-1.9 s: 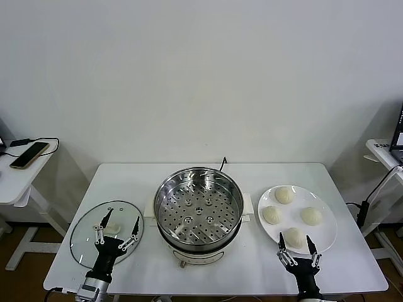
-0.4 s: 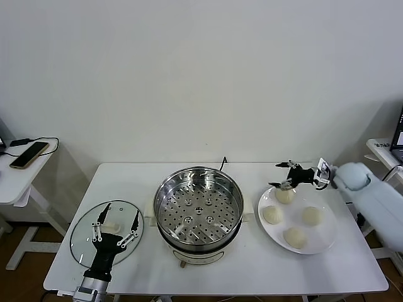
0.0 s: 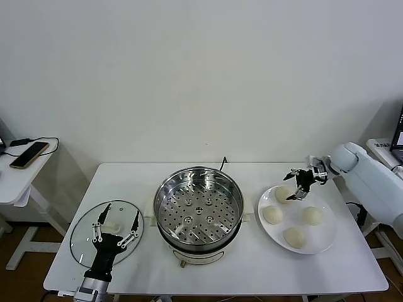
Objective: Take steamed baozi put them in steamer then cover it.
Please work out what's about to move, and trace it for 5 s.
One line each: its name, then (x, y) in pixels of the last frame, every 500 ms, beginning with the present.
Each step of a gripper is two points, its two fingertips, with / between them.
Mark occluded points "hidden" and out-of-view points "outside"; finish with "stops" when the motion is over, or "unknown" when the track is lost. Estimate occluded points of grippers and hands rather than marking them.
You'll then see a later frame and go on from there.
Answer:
white baozi: (285, 195) (285, 195) (283, 194) (257, 169) (223, 161) (199, 181) (196, 190) stops
robot's right gripper: (288, 181)/(291, 201) (285, 185)/(292, 204) (285, 183)/(291, 198) (259, 153)/(271, 168) (207, 158)/(226, 167) (190, 182)/(210, 186) (187, 187)/(210, 191) (215, 162)/(235, 177) (272, 175)/(282, 196) (279, 197)/(285, 218) (273, 203)/(278, 223)

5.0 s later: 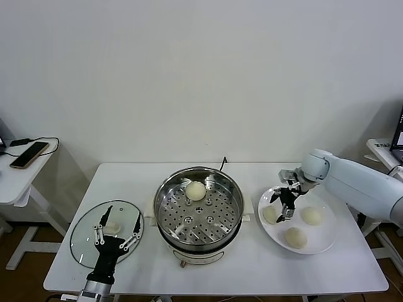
white baozi: (273, 215) (273, 215) (275, 193) (230, 185) (192, 195) (176, 210) (175, 214) stops
robot's left gripper: (110, 206)/(140, 213) (108, 205)/(138, 212) (109, 203)/(139, 210) (110, 201)/(140, 209) (111, 201)/(141, 208) (109, 200)/(139, 208) (107, 200)/(138, 207) (109, 200)/(139, 207) (109, 204)/(139, 211) (103, 209)/(132, 215) (100, 212)/(128, 217)
robot's right gripper: (273, 203)/(278, 223) (273, 206)/(278, 222) (270, 181)/(277, 195) (223, 170)/(232, 186) (185, 191)/(192, 207) (172, 203)/(179, 219) (174, 200)/(184, 221) (224, 175)/(236, 198) (290, 188)/(301, 212) (308, 220)/(319, 244) (301, 226)/(312, 248)

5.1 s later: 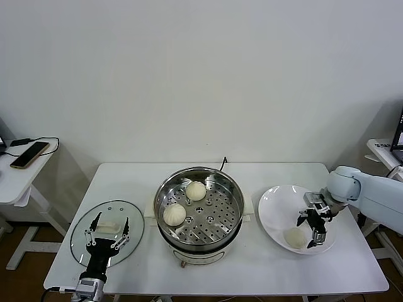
white baozi: (295, 237) (294, 237) (284, 219) (257, 200) (222, 208) (205, 222) (201, 230) stops
robot's right gripper: (300, 226)/(309, 248) (296, 228)/(304, 248) (287, 211)/(297, 227) (242, 178)/(259, 190) (205, 200)/(227, 203) (196, 223)/(217, 219) (189, 231)/(215, 224) (203, 196)/(231, 200) (276, 165)/(292, 185) (315, 186)/(324, 207) (318, 202)/(326, 223)

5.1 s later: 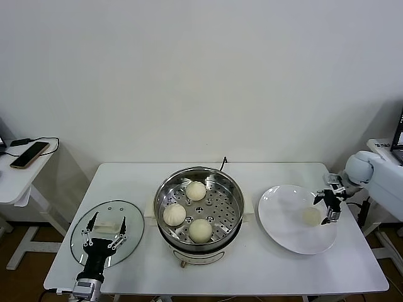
white baozi: (312, 216) (312, 215) (307, 206) (284, 183) (261, 191) (239, 199) (221, 205) stops
robot's left gripper: (96, 212)/(125, 216) (95, 211)/(124, 216) (96, 210)/(125, 215) (98, 209)/(127, 214) (98, 207)/(127, 212) (96, 208)/(125, 212) (96, 208)/(125, 213) (95, 208)/(124, 213) (96, 206)/(125, 211) (95, 201)/(123, 208) (90, 209)/(115, 218)
robot's right gripper: (317, 204)/(325, 224) (314, 206)/(319, 225) (313, 201)/(318, 216) (273, 167)/(280, 183) (229, 180)/(238, 196) (220, 195)/(229, 209) (220, 197)/(231, 213) (214, 193)/(227, 213) (191, 137)/(191, 163) (251, 97)/(228, 113) (301, 148)/(274, 152)

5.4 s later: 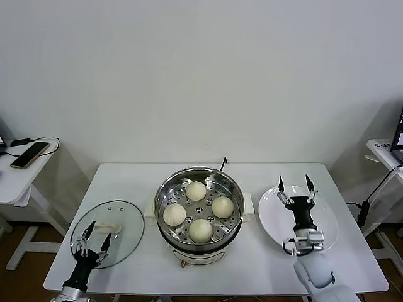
glass lid with white handle: (107, 234) (107, 234) (107, 234) (106, 232) (103, 228) (126, 216) (150, 204) (173, 191) (190, 201) (195, 204) (198, 204)
robot's left gripper: (93, 220)/(111, 232) (101, 218)/(112, 230) (106, 211)/(112, 223) (108, 206)/(112, 216) (108, 209)/(109, 211) (96, 191)/(98, 193) (124, 162)/(126, 164) (167, 163)/(169, 166) (190, 173)/(191, 176) (198, 177)/(198, 180) (204, 178)/(204, 180)
robot's right gripper: (309, 176)/(282, 177) (311, 192)/(285, 192) (315, 197)/(288, 197) (318, 198)/(291, 198) (317, 198)/(290, 198) (315, 196)/(288, 196) (315, 193)/(288, 193) (313, 194)/(287, 193) (310, 194)/(284, 194) stops

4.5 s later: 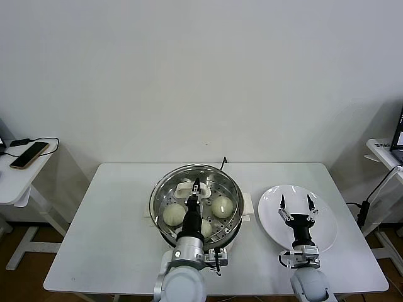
robot's left gripper: (198, 177)/(198, 180) (204, 178)/(204, 180) (205, 179)/(205, 182) (205, 180)/(205, 182) (205, 180)/(205, 183) (203, 180)/(203, 184) (197, 175)/(200, 190) (187, 178)/(193, 198) (153, 150)/(171, 168) (122, 160)/(146, 170) (110, 173)/(135, 178)
robot's right gripper: (310, 195)/(284, 195) (310, 196)/(284, 195) (310, 196)/(284, 196) (311, 195)/(285, 195) (311, 195)/(286, 195) (312, 195)/(287, 194) (311, 195)/(286, 194) (311, 194)/(285, 193) (312, 194)/(286, 194) (307, 200)/(282, 199) (305, 204)/(281, 203)

